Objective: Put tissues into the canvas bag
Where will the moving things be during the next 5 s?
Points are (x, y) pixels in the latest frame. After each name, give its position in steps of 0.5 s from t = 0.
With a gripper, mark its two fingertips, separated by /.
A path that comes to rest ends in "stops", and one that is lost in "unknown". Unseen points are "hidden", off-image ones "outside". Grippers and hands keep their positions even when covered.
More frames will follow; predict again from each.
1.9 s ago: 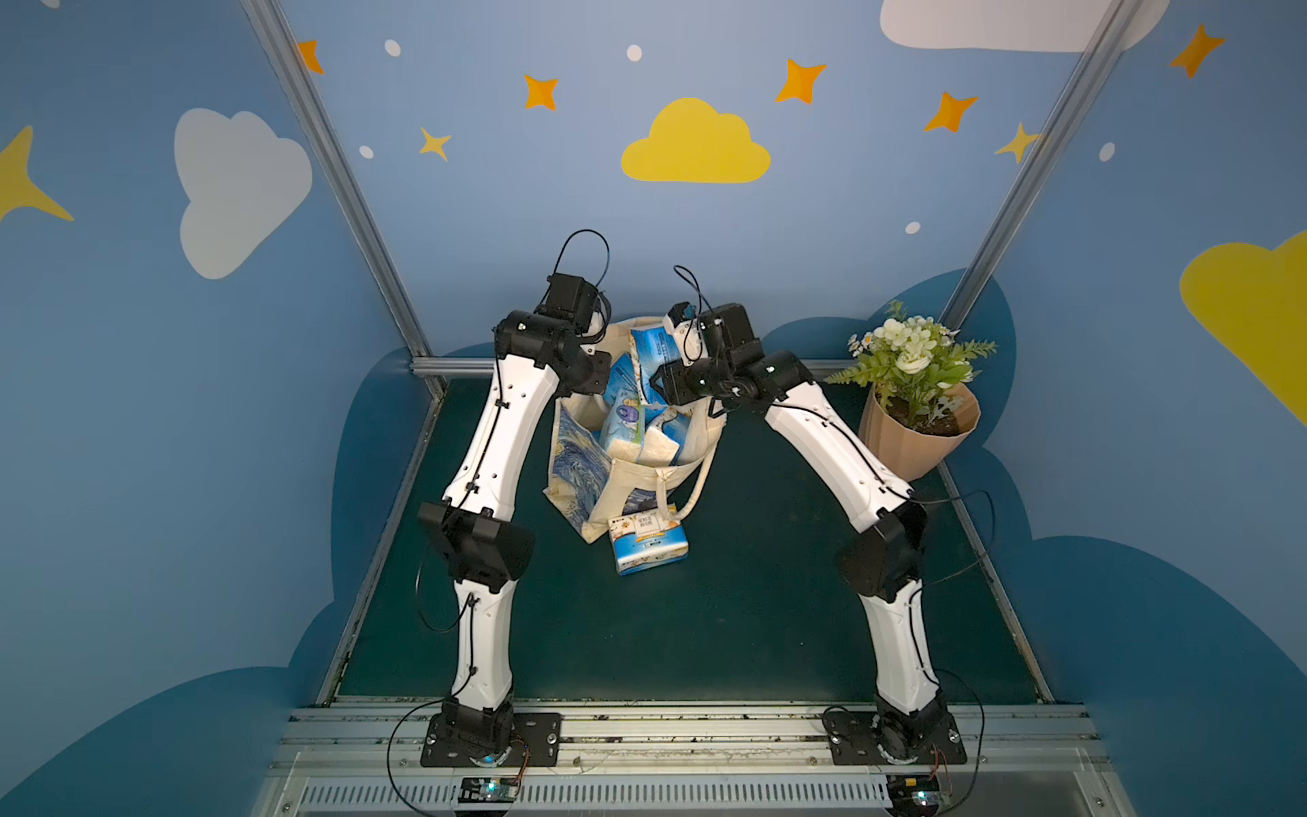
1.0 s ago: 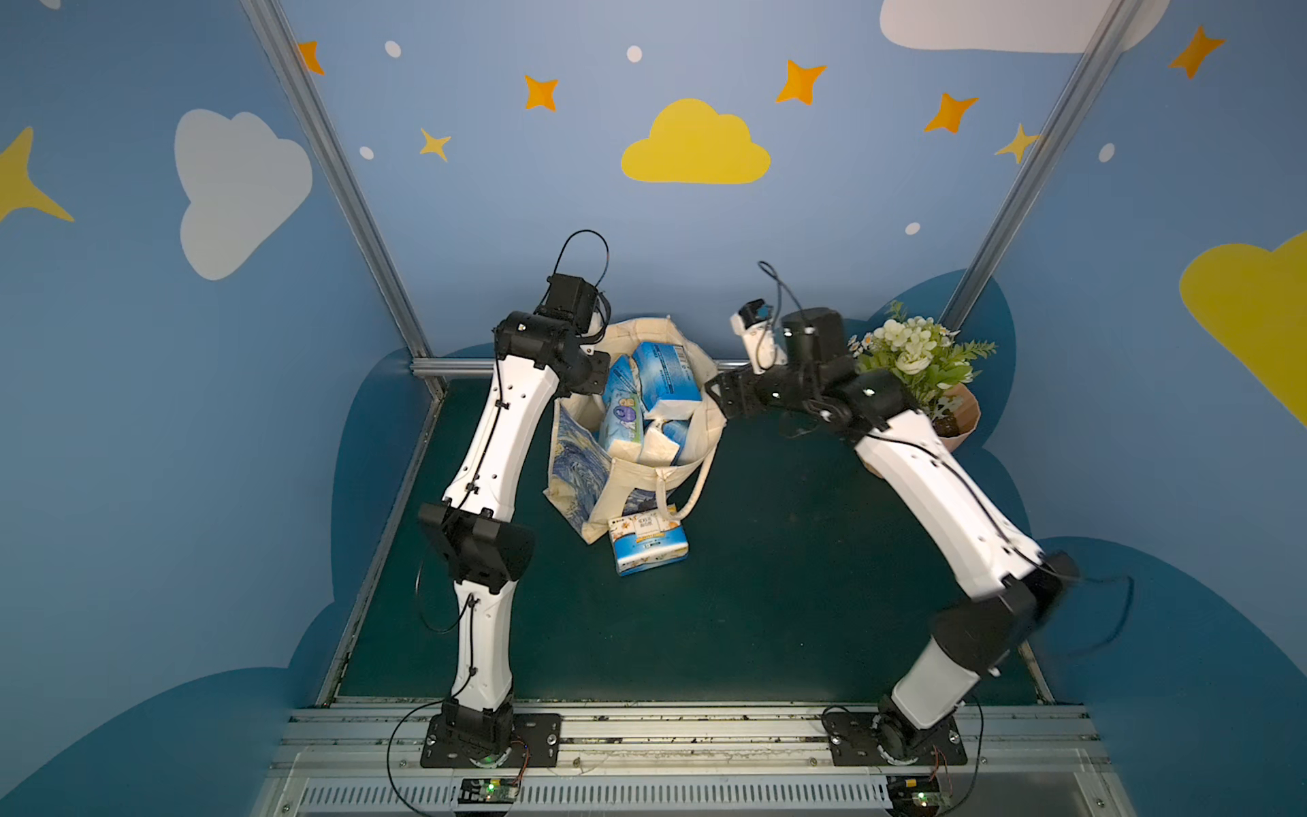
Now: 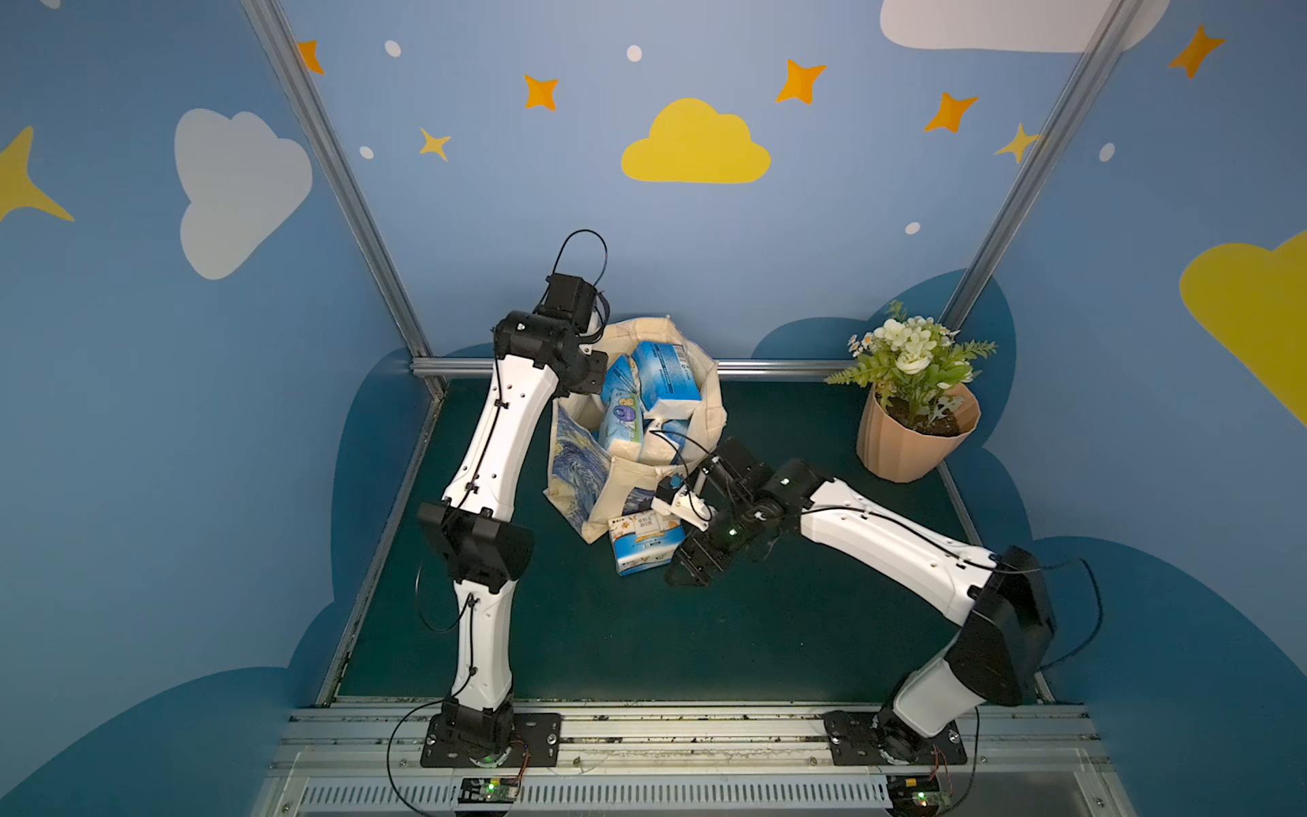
printed canvas tote bag: (631, 429) (629, 429) (628, 427) (634, 431) (639, 433) (644, 434) (647, 435) (645, 435) (646, 435) (649, 435) (657, 437)
white and blue patterned tissue pack: (647, 541) (649, 541) (649, 541) (685, 537) (724, 525) (737, 516) (736, 512) (732, 508) (733, 506) (750, 521) (763, 572)
right gripper: (680, 586)/(668, 568) (633, 570)/(628, 547) (613, 560)/(603, 538) (667, 567)/(652, 546) (729, 567)/(714, 543) (741, 553)/(732, 527) (732, 541)/(727, 514) (720, 532)/(716, 503) (722, 531)/(717, 501) (753, 543)/(746, 518) (769, 574)/(762, 555)

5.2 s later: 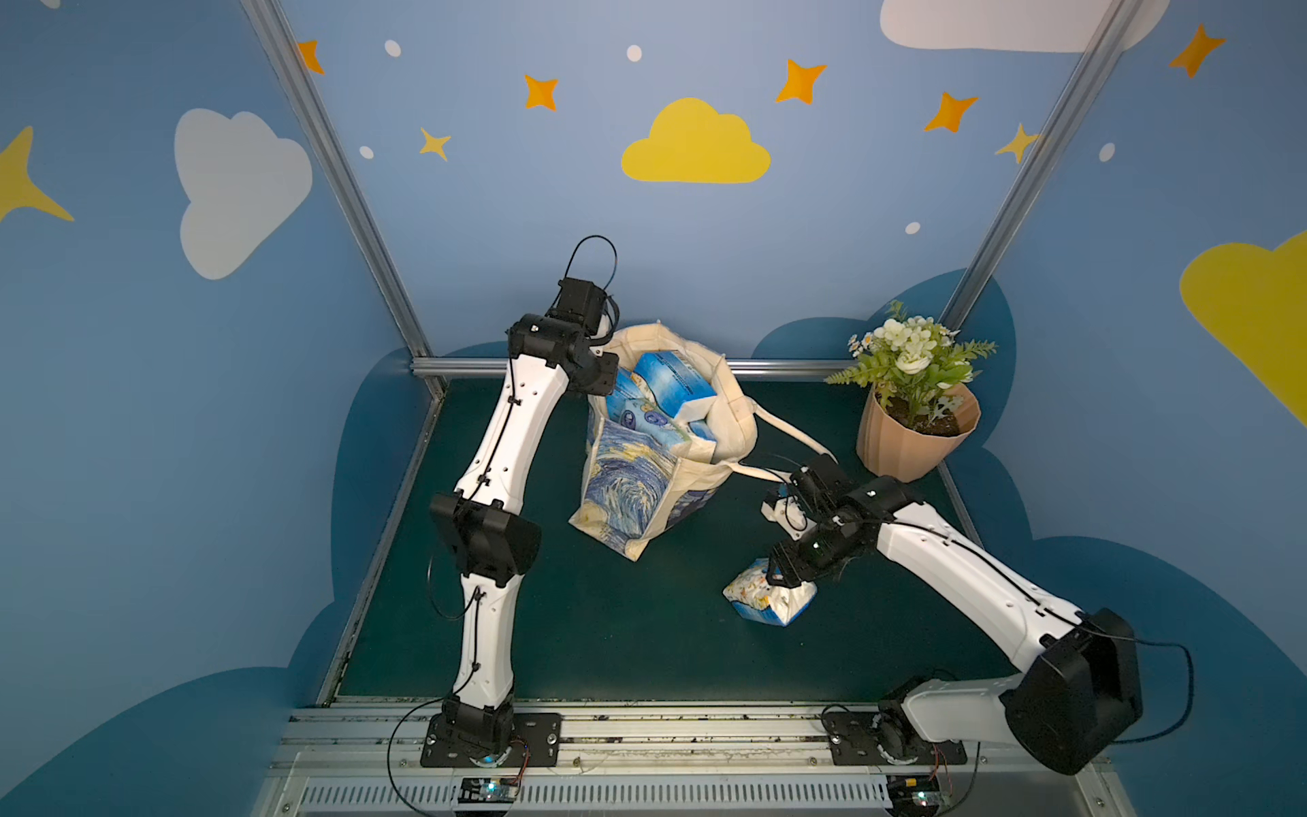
white and blue patterned tissue pack: (768, 592) (766, 568) (762, 515) (709, 418) (666, 376) (647, 395) (647, 415) (633, 413) (651, 400) stops
right gripper: (776, 586)/(768, 570) (778, 562)/(770, 547) (786, 513)/(778, 502) (730, 414)/(722, 404) (676, 370)/(669, 360) (664, 417)/(656, 407) (680, 449)/(672, 439) (660, 451)/(653, 441) (682, 441)/(672, 427) (676, 415)/(665, 403) (660, 414)/(652, 404)

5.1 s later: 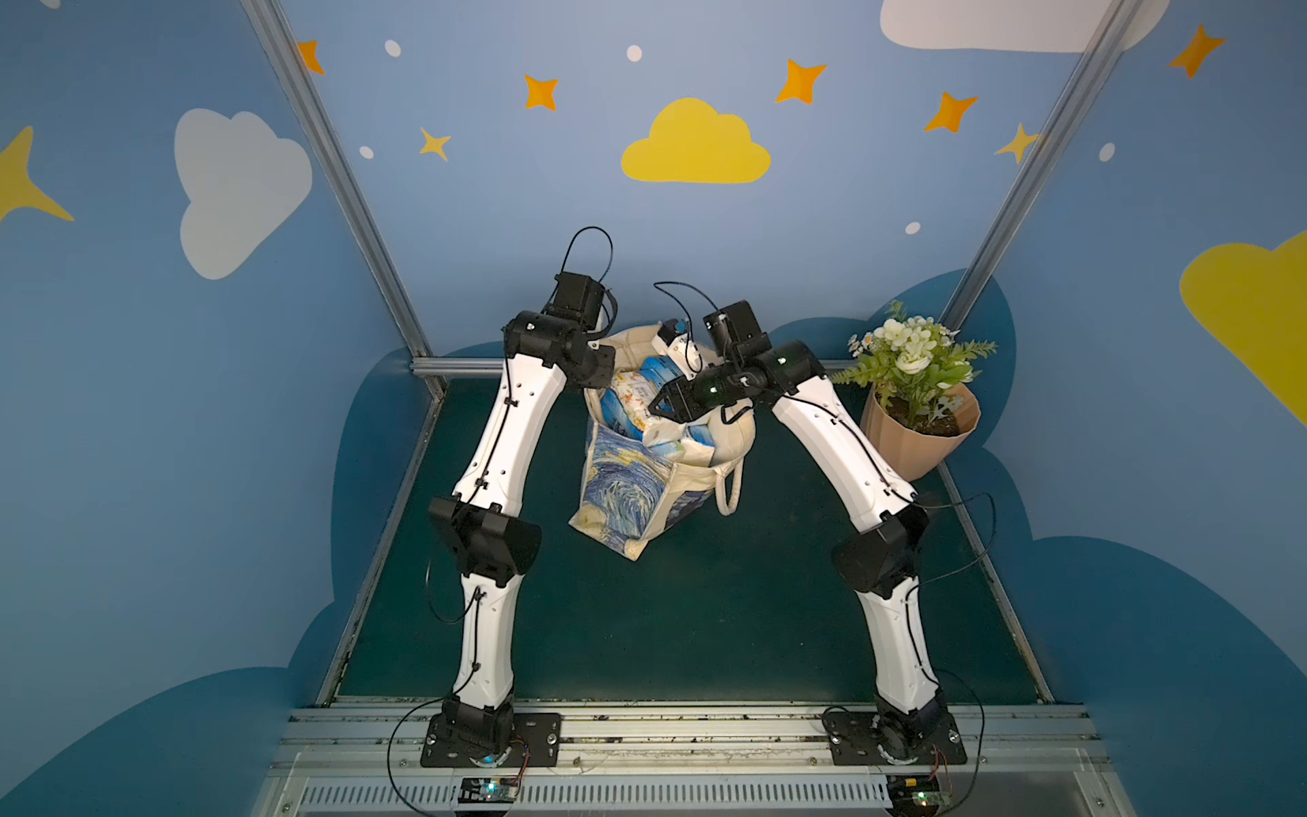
left gripper: (604, 386)/(611, 386) (604, 386)/(611, 386) (593, 376)/(609, 376) (527, 373)/(546, 390) (489, 427)/(508, 456) (508, 500)/(524, 528) (526, 497)/(538, 527) (534, 494)/(545, 523) stops
right gripper: (656, 417)/(647, 406) (649, 413)/(639, 403) (695, 398)/(670, 370) (809, 409)/(793, 379) (865, 457)/(862, 428) (857, 482)/(860, 453) (846, 504)/(850, 476) (836, 519)/(840, 490) (827, 524)/(832, 496) stops

